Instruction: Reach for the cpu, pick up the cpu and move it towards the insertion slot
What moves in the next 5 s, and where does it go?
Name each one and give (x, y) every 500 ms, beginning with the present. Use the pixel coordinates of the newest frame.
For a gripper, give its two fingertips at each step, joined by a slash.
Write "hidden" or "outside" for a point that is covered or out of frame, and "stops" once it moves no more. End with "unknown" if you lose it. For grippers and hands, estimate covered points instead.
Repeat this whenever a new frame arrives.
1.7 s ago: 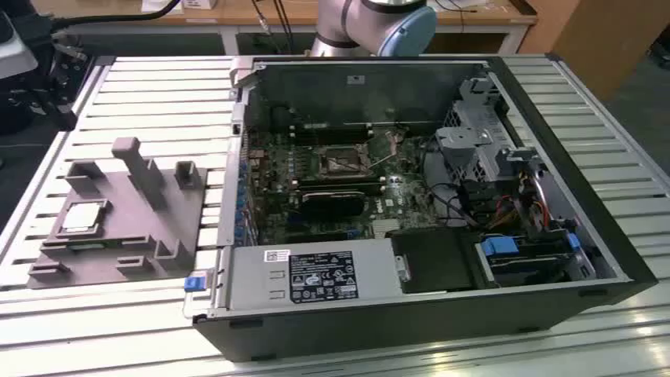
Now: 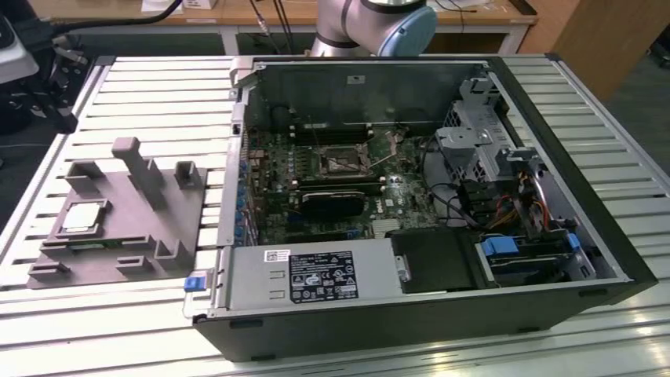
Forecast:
gripper: (79, 129)/(79, 129) (79, 130)/(79, 130) (79, 131)/(79, 131) (79, 132)/(79, 132) (80, 133)/(79, 133) (80, 134)/(79, 134) (80, 135)/(79, 135) (80, 137)/(79, 137) (81, 139)/(80, 139) (80, 142)/(79, 142) (78, 145)/(78, 145)

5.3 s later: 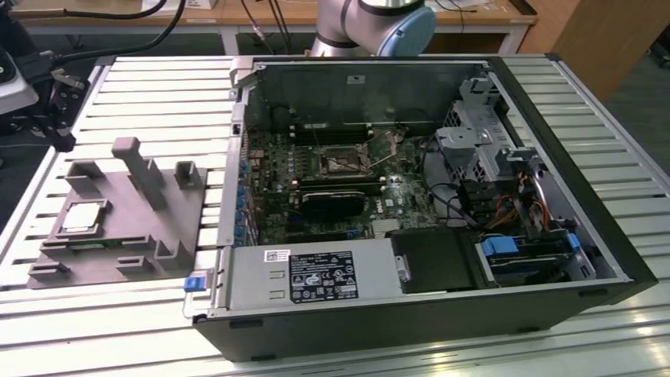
gripper: (77, 147)/(77, 147) (76, 150)/(76, 150) (75, 152)/(74, 152) (73, 155)/(72, 155) (72, 159)/(71, 159) (70, 163)/(70, 163) (69, 166)/(69, 166) (69, 169)/(68, 169) (68, 173)/(68, 173) (68, 177)/(67, 177) (70, 180)/(69, 180)

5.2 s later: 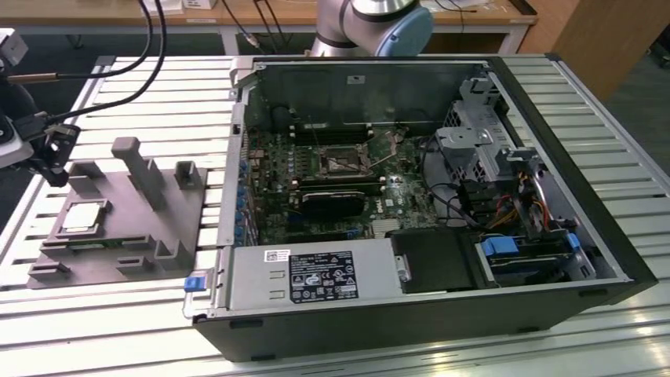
gripper: (70, 181)/(70, 182) (72, 185)/(72, 185) (74, 189)/(73, 189) (76, 194)/(75, 194) (78, 199)/(78, 199) (81, 204)/(80, 204) (83, 208)/(83, 208) (85, 212)/(85, 212) stops

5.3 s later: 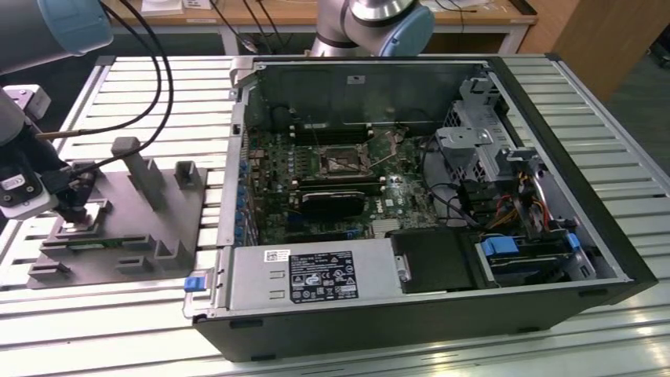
gripper: (88, 217)/(85, 217) (95, 216)/(77, 218) (101, 215)/(69, 218) (104, 214)/(65, 218) (106, 216)/(67, 219) stops

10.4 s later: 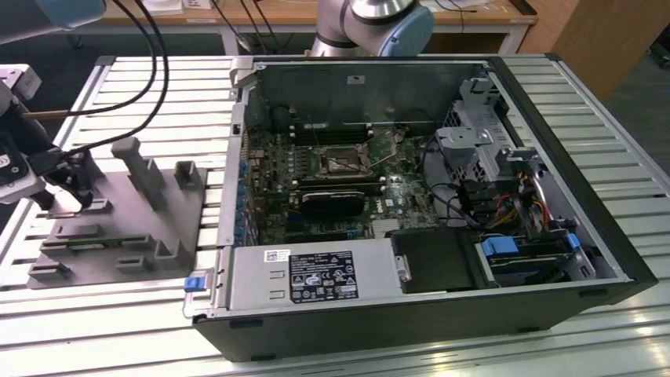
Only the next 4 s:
silver square CPU: (67, 202) (63, 198) (59, 194) (55, 190) (50, 185) (45, 181) (41, 177) (36, 172) (32, 169)
gripper: (94, 202)/(61, 204) (91, 198)/(57, 200) (87, 194)/(53, 196) (84, 190)/(49, 192) (80, 185)/(45, 187) (76, 181)/(40, 183) (72, 176)/(36, 178) (69, 172)/(32, 174) (65, 167)/(28, 169)

